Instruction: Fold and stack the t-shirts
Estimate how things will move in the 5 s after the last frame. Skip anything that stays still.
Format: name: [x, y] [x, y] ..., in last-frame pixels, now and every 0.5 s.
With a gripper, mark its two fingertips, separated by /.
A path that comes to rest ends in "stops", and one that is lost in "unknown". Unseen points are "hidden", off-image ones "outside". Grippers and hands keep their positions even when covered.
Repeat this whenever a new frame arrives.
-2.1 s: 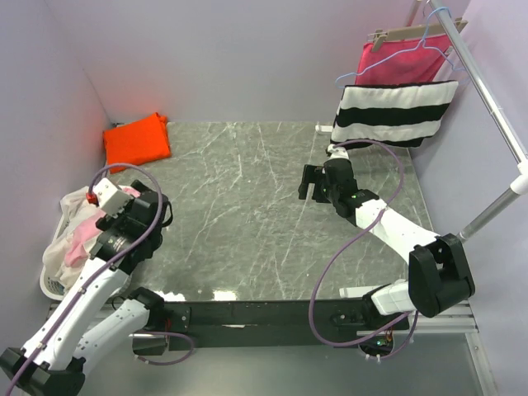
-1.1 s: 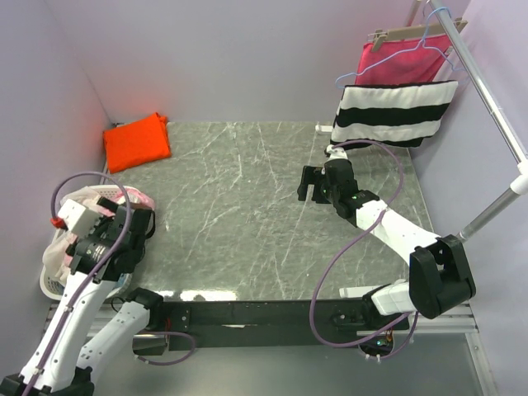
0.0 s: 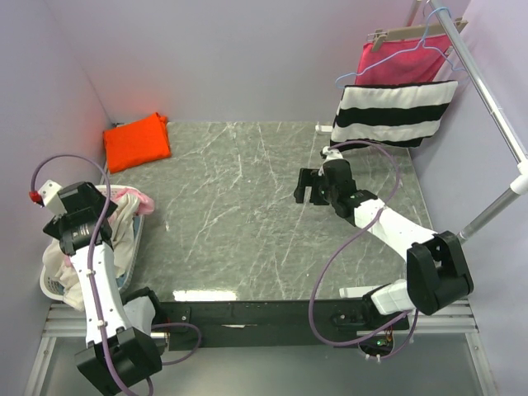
pink t-shirt: [101, 227] [101, 227] [101, 227] [112, 183] [146, 143] [253, 164] [265, 210] [263, 213] stops
robot's left gripper: [79, 235]/[100, 208] [73, 239]/[92, 211] [93, 225]/[94, 224] [90, 197]/[90, 197] [127, 102]/[128, 102] [250, 132]/[250, 132] [221, 179]/[249, 177] [192, 201]/[218, 193] [215, 220]/[219, 219] [230, 166]/[230, 166] [206, 214]/[228, 211]
robot's right gripper: [295, 193]/[319, 194] [294, 197]/[317, 197] [293, 197]/[316, 198] [292, 197]/[316, 198] [292, 196]/[316, 197] [299, 186]/[323, 188] [304, 183]/[329, 186] [265, 202]/[288, 198] [264, 210]/[287, 204] [268, 221]/[291, 216] [269, 223]/[293, 218]

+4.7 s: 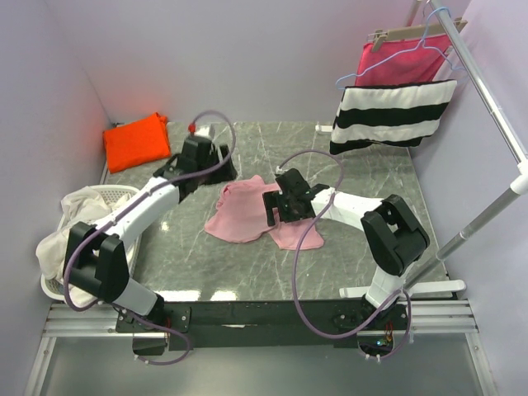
pink t-shirt: [262, 214] [262, 214] [261, 203] [260, 193] [253, 181] [237, 177] [210, 202] [217, 217] [231, 220] stops
robot's left gripper: [216, 177]/[236, 174] [208, 215]/[227, 211] [219, 219]/[221, 218] [234, 166]/[234, 166] [230, 125]/[230, 125] [222, 98]/[222, 98] [176, 111]/[176, 111] [274, 165]/[274, 165] [262, 183]/[287, 189] [201, 186]/[227, 183] [200, 197]/[225, 194]
robot's right gripper: [269, 223]/[293, 218] [269, 222]/[293, 217] [270, 219]/[293, 215] [276, 217]/[300, 212] [276, 225]/[282, 224] [298, 187]/[325, 186] [300, 194]/[327, 194] [315, 191]/[343, 195] [308, 196]/[334, 199] [287, 196]/[311, 197] [294, 192]/[315, 195]

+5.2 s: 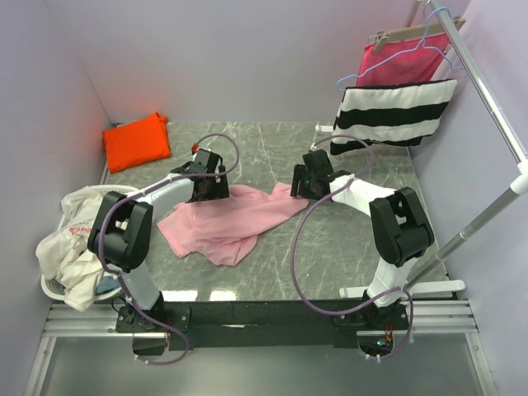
pink t-shirt: [229, 220] [229, 209] [233, 187] [250, 223] [255, 233] [256, 233] [255, 226] [244, 187] [243, 194] [251, 201] [254, 213]
robot's left gripper: [197, 199]/[222, 195] [205, 195]/[205, 195] [195, 163]/[195, 163] [202, 192]/[218, 191] [207, 194]/[227, 191] [211, 219]/[231, 217] [222, 224]/[222, 224] [200, 146]/[200, 146] [178, 148]/[178, 148] [186, 160]/[186, 160] [187, 182]/[193, 181]
robot's right gripper: [292, 193]/[308, 196] [293, 193]/[293, 193] [303, 164]/[303, 164] [311, 169]/[311, 169] [315, 184]/[315, 184] [314, 184]/[314, 184] [314, 182]/[314, 182] [320, 174]/[320, 174] [328, 165]/[328, 165] [328, 159]/[328, 159] [314, 167]/[314, 167]

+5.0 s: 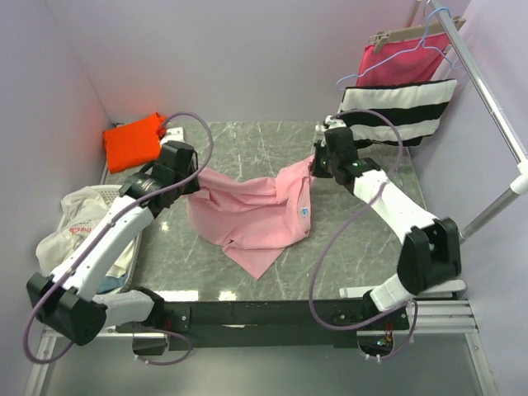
pink t-shirt: [254, 214] [252, 216] [252, 217] [252, 217] [252, 217] [252, 217] [252, 217] [252, 184] [266, 187] [261, 237] [254, 254]
robot's left gripper: [184, 182]/[195, 180] [179, 190]/[205, 185] [187, 199]/[210, 193] [179, 203]/[201, 194] [183, 204]/[198, 196] [185, 191]/[192, 187] [191, 192]/[191, 192] [164, 129]/[164, 129] [145, 149]/[145, 149] [141, 161]/[141, 161] [172, 191]/[172, 191]
robot's right gripper: [313, 167]/[313, 167] [304, 158]/[304, 158] [302, 161]/[302, 161] [302, 162]/[302, 162] [302, 162]/[302, 162] [302, 162]/[302, 162] [304, 162]/[304, 162] [326, 142]/[326, 142] [347, 150]/[347, 150] [341, 147]/[341, 147] [322, 188]/[322, 188]

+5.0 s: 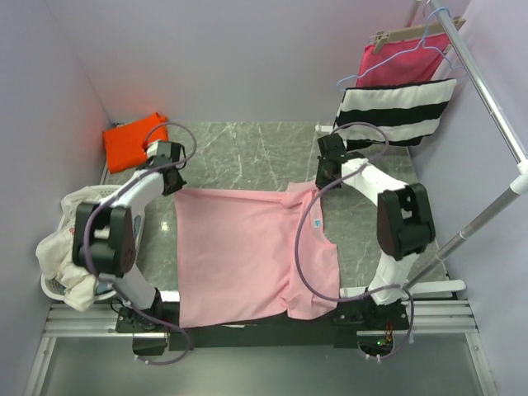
pink t-shirt: [254, 254] [254, 247] [254, 247] [254, 247] [258, 246] [259, 246] [259, 246] [259, 246] [259, 246] [256, 234] [253, 221]
robot's left gripper: [173, 188]/[173, 188] [180, 180]/[180, 180] [181, 180]/[181, 180] [182, 180]/[182, 180] [175, 184]/[175, 184] [173, 184]/[173, 184] [175, 185]/[175, 185] [175, 185]/[175, 185] [175, 185]/[175, 185] [166, 174]/[166, 174] [166, 157]/[166, 157]
robot's right gripper: [322, 187]/[324, 187] [309, 166]/[324, 168] [307, 176]/[321, 177] [317, 190]/[317, 190] [353, 196]/[353, 196] [345, 189]/[364, 194] [307, 175]/[324, 178] [291, 177]/[308, 174] [299, 174]/[299, 174] [314, 158]/[314, 158] [315, 147]/[315, 147]

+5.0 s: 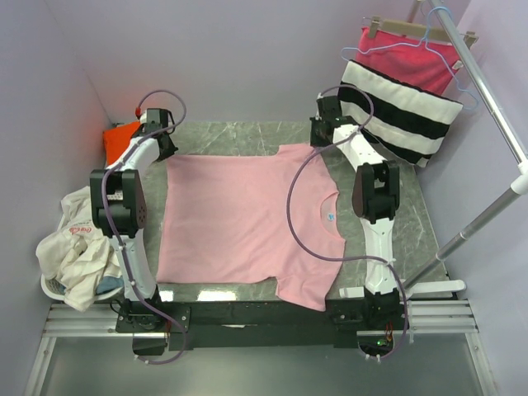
pink t-shirt: [253, 220] [253, 221] [253, 228] [253, 237] stops
robot's left gripper: [167, 156]/[167, 156] [173, 165]/[173, 165] [164, 183]/[164, 183] [163, 209]/[163, 209] [154, 207]/[172, 195] [171, 198]/[188, 188] [177, 197]/[194, 187] [179, 196]/[195, 188] stops
robot's right gripper: [315, 145]/[315, 145] [314, 145]/[314, 145] [324, 174]/[324, 174] [325, 210]/[328, 210] [320, 195]/[330, 197] [317, 203]/[326, 205] [322, 206]/[332, 208] [322, 209]/[329, 210] [326, 210]/[326, 210] [326, 209]/[334, 211] [325, 208]/[329, 210]

